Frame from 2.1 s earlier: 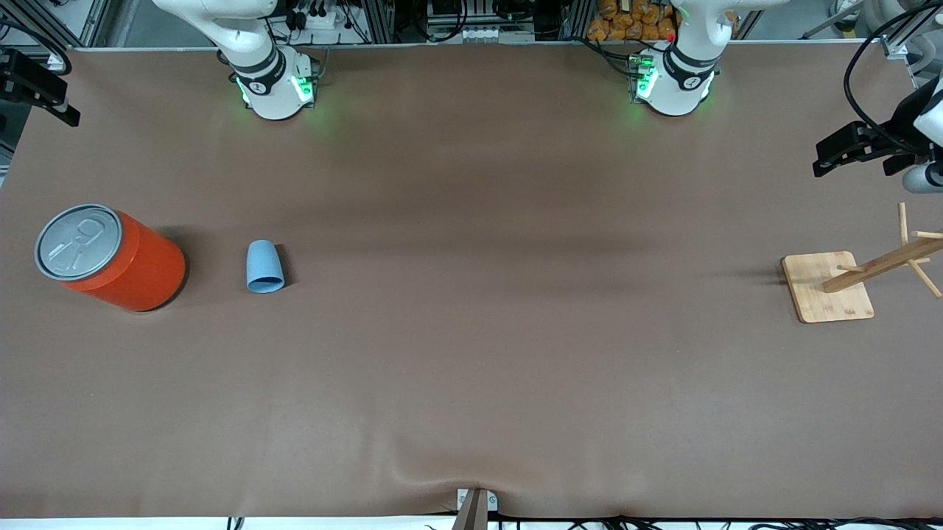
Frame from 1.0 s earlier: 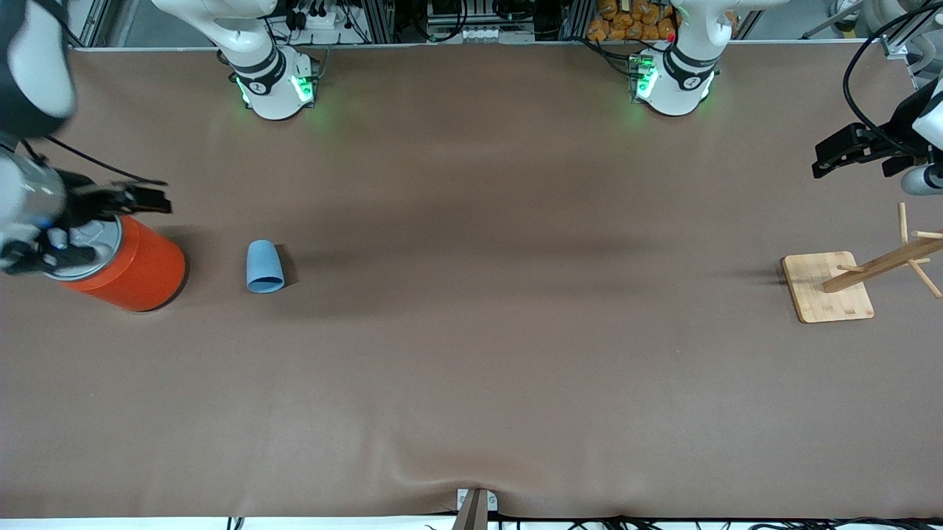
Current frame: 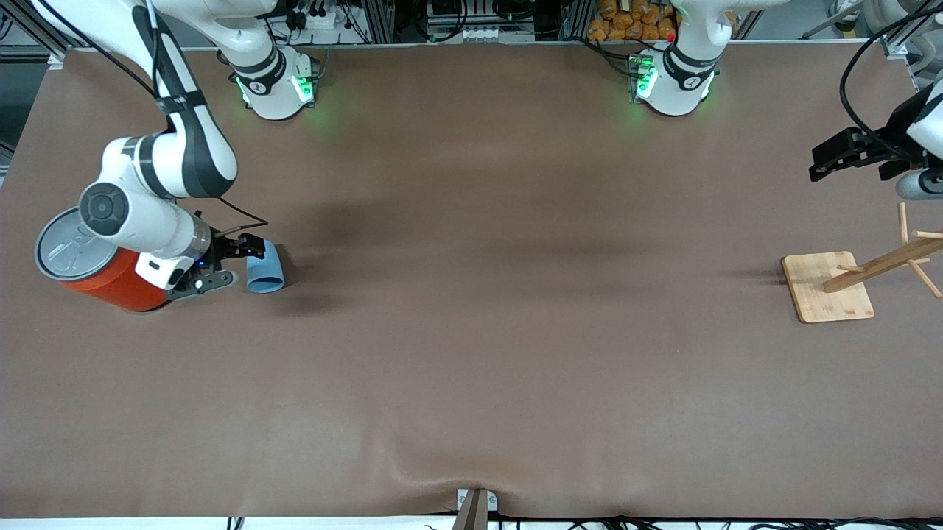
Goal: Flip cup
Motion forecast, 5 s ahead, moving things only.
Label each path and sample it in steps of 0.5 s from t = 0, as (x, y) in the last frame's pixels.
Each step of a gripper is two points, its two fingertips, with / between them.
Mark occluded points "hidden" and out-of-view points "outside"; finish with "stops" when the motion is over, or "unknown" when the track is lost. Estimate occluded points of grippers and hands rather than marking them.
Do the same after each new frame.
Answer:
blue cup: (264, 266) (264, 266) (264, 266) (268, 271) (298, 279) (376, 293) (446, 285) (471, 276) (485, 270) (500, 264) (502, 263)
robot's left gripper: (814, 176)/(878, 174) (801, 184)/(864, 184) (805, 186)/(868, 185) (807, 187)/(869, 186) (807, 188)/(870, 187) (807, 189)/(870, 187) (802, 198)/(863, 196) (798, 197)/(858, 197) (807, 202)/(865, 199) (813, 207)/(867, 204) (813, 207)/(867, 204)
robot's right gripper: (218, 265)/(258, 254) (229, 272)/(267, 261) (238, 277)/(273, 266) (245, 279)/(274, 270) (274, 289)/(304, 274) (360, 303)/(387, 279) (446, 298)/(459, 268) (489, 278)/(492, 249) (503, 279)/(505, 252) (509, 276)/(509, 248) (507, 279)/(510, 244)

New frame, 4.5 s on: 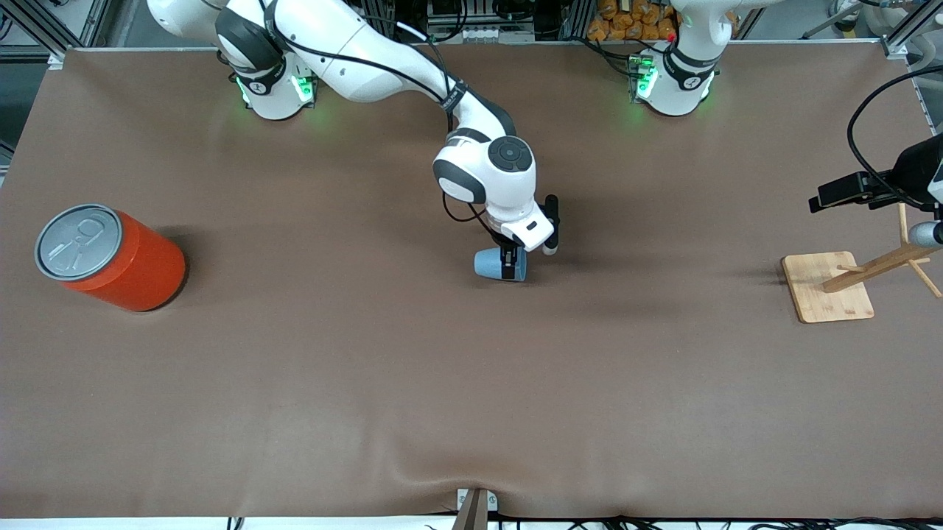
blue cup: (501, 264) (502, 263) (503, 262) (504, 262) (504, 262) (504, 262) (504, 262) (504, 262) (504, 261) (505, 258) (559, 280)
robot's left gripper: (813, 207)/(867, 204) (813, 207)/(867, 204) (811, 207)/(864, 204) (794, 219)/(844, 216) (737, 249)/(774, 245) (691, 256)/(726, 252) (610, 249)/(639, 245) (524, 255)/(553, 249) (507, 269)/(535, 260) (495, 263)/(509, 258) (530, 286)/(534, 285)
robot's right gripper: (508, 276)/(509, 248) (507, 279)/(510, 244) (508, 279)/(510, 245) (507, 272)/(510, 238) (483, 257)/(493, 218) (339, 300)/(372, 260) (180, 313)/(232, 280) (95, 248)/(156, 254) (86, 210)/(140, 224) (56, 193)/(112, 204) (57, 185)/(113, 194)

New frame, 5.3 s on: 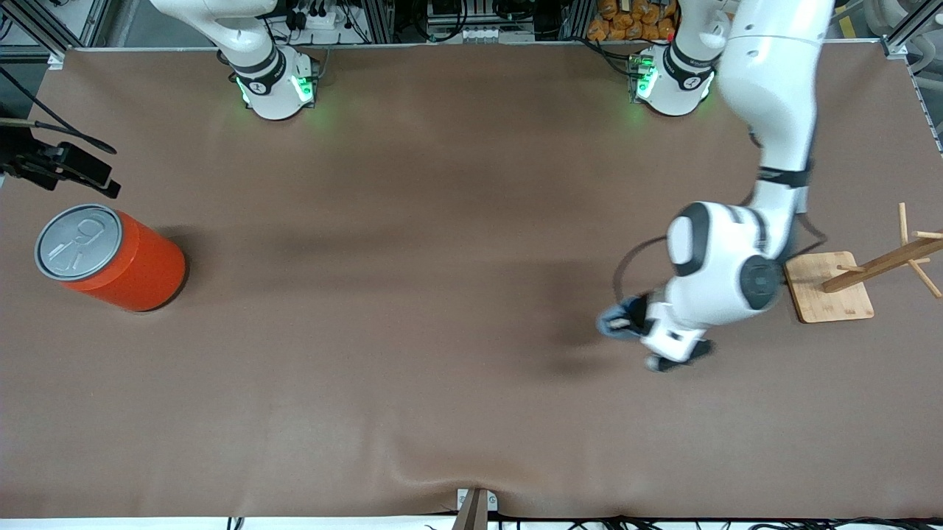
blue cup: (623, 319) hidden hidden hidden (726, 334) stops
robot's left gripper: (606, 324)/(608, 323) (707, 346)/(710, 346) (721, 357)/(724, 356) (707, 346)/(709, 345) (705, 345)/(718, 341) (699, 349)/(739, 335) (702, 349)/(743, 336) (773, 331)/(817, 320) (786, 319)/(831, 311) (784, 318)/(830, 313) (757, 313)/(804, 311)
robot's right gripper: (57, 185)/(115, 192) (53, 177)/(115, 185) (51, 177)/(114, 184) (53, 174)/(116, 181) (54, 173)/(116, 180) (53, 172)/(115, 180) stops

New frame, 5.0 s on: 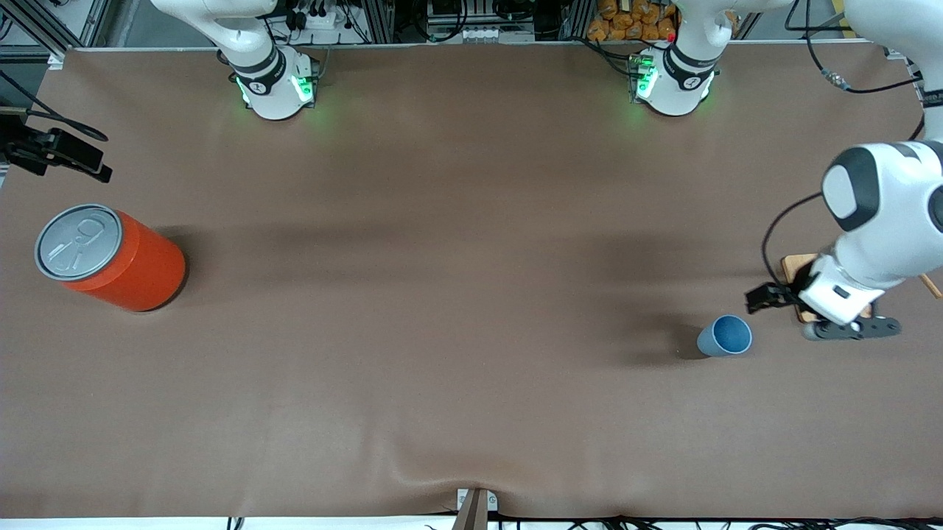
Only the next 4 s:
robot's left gripper: (754, 312)/(801, 310) (728, 279)/(779, 278) (745, 243)/(800, 244) (752, 214)/(810, 215) (770, 188)/(833, 189) (767, 165)/(833, 168) (772, 164)/(838, 167) stops

